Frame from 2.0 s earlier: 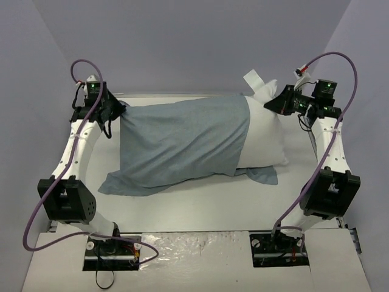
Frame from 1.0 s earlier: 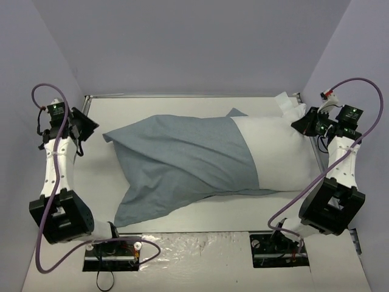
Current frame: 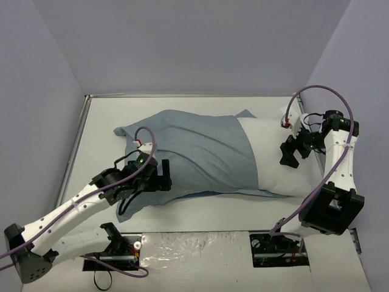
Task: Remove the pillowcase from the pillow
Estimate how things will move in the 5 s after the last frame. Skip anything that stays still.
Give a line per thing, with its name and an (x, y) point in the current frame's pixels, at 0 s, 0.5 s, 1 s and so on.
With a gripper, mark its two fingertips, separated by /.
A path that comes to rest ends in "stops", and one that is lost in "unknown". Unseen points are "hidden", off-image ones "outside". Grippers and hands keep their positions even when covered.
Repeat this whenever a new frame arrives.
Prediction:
white pillow: (238, 154) (238, 154) (238, 154) (238, 154) (238, 153) (236, 150) (243, 137) (247, 131) (242, 134) stops
blue-gray pillowcase: (187, 157) (187, 156) (187, 156) (188, 154) (189, 153) (187, 150) (195, 151) (200, 151) (197, 149) stops
robot's left gripper: (149, 182)/(169, 181) (141, 173)/(162, 176) (146, 175)/(155, 175) (145, 171)/(145, 171) (136, 162)/(136, 162) (134, 160)/(134, 160) (105, 149)/(105, 149) (134, 157)/(149, 149) (151, 174)/(171, 176) (154, 170)/(173, 177) (163, 178)/(176, 183)
robot's right gripper: (280, 162)/(290, 146) (287, 167)/(296, 150) (288, 167)/(297, 151) (286, 165)/(297, 152) (289, 181)/(301, 166) (284, 177)/(290, 171) (296, 129)/(297, 129) (294, 128)/(295, 128) (292, 130)/(292, 130) (291, 134)/(291, 134) (290, 135)/(291, 135)

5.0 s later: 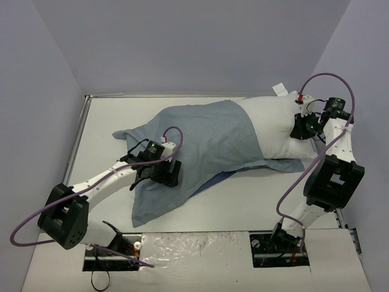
white pillow: (241, 134) (239, 134) (232, 130) (235, 133) (236, 133) (236, 133) (241, 126) (244, 127) (233, 130) stops
blue-gray pillowcase: (197, 150) (195, 147) (186, 139) (188, 142) (189, 143) (189, 143) (189, 142) (191, 141) (185, 138) stops
robot's left gripper: (163, 178)/(177, 183) (166, 176)/(166, 176) (117, 153)/(117, 153) (115, 140)/(129, 136) (148, 147)/(165, 148) (159, 157)/(161, 158) (133, 133)/(133, 133) (117, 129)/(122, 128) (157, 156)/(177, 162) (145, 158)/(166, 160) (143, 161)/(165, 161)
robot's right gripper: (291, 135)/(291, 135) (290, 136)/(290, 136) (287, 135)/(287, 135) (292, 136)/(292, 136) (290, 138)/(291, 138) (290, 139)/(290, 139) (286, 124)/(286, 124) (292, 129)/(293, 129) (274, 140)/(282, 121) (257, 161)/(262, 140) (256, 151)/(258, 144)

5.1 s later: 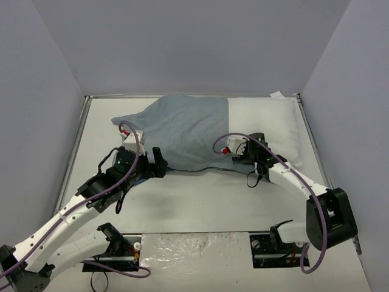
white pillow: (230, 131) (236, 124) (235, 126) (235, 127) (236, 121) (238, 126) (244, 136) (237, 157) (239, 169) (239, 167) (238, 162)
blue-gray pillowcase: (184, 137) (190, 134) (194, 138) (196, 139) (178, 136) (157, 137) (154, 144) (142, 156) (146, 156) stops
robot's left gripper: (145, 160)/(166, 161) (157, 159)/(177, 168) (135, 135)/(156, 144) (145, 125)/(163, 134) (116, 117)/(116, 117) (77, 115)/(77, 115) (79, 123)/(79, 123) (93, 121)/(93, 121) (99, 117)/(100, 117) (114, 116)/(115, 116) (114, 120)/(114, 120)
robot's right gripper: (257, 147)/(258, 145) (256, 123)/(256, 123) (256, 116)/(256, 116) (258, 116)/(259, 116) (267, 109)/(267, 109) (272, 114)/(273, 114) (286, 132)/(286, 132) (275, 148)/(279, 133) (259, 127)/(270, 118) (274, 130)/(289, 133) (271, 116)/(271, 116)

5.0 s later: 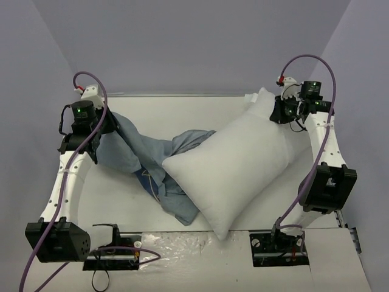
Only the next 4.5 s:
white pillow: (237, 163) (248, 148) (272, 100) (281, 69) (233, 138) (247, 166) (246, 153) stops
blue-gray pillowcase: (147, 158) (154, 150) (153, 146) (148, 141) (138, 135) (154, 150) (163, 158) (163, 161) stops
robot's left gripper: (115, 120)/(115, 120) (109, 110)/(109, 110) (110, 89)/(110, 89) (86, 82)/(86, 82) (87, 72)/(87, 72) (133, 86)/(133, 86) (167, 112)/(167, 112) (162, 127)/(167, 128) (120, 118)/(142, 118) (114, 141)/(137, 139)
robot's right gripper: (270, 119)/(270, 119) (271, 99)/(271, 99) (252, 102)/(252, 102) (279, 54)/(279, 54) (267, 80)/(267, 80) (263, 113)/(263, 112) (263, 98)/(263, 98) (251, 102)/(267, 95) (293, 104)/(318, 103) (296, 109)/(320, 113)

